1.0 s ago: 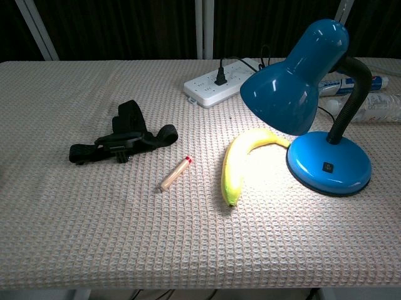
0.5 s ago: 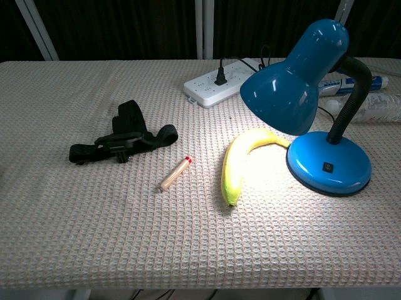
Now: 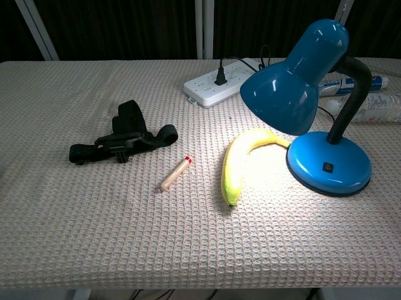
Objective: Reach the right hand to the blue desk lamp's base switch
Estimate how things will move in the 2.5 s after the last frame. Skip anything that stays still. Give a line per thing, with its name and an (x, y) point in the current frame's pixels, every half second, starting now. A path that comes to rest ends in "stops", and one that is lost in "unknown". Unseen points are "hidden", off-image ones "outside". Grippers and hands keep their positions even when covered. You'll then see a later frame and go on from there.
robot's right hand: outside outside outside (400, 196) (400, 196) outside

